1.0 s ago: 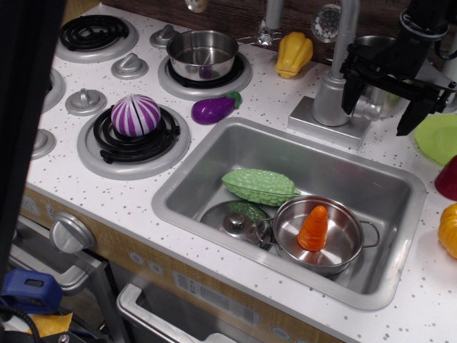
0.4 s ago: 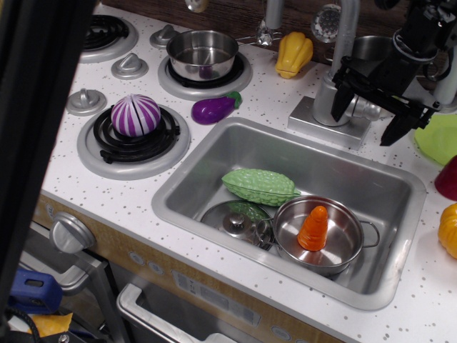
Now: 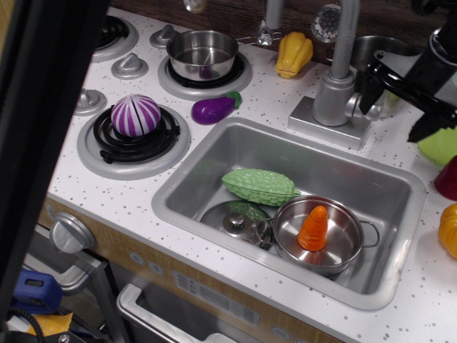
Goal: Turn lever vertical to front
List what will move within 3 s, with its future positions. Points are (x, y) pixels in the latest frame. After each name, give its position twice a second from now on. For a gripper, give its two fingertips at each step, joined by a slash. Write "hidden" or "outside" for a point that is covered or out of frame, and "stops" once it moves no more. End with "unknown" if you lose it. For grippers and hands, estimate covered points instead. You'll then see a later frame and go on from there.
silver faucet lever: (374, 94) (374, 94) (374, 94) (374, 94) (374, 94) (368, 108) (365, 116)
black robot gripper: (363, 114)/(409, 141) (349, 101)/(392, 128) (350, 84)/(391, 112) (357, 83)/(393, 99) (364, 84)/(393, 92) (357, 111)/(385, 117) (351, 129)/(380, 132)

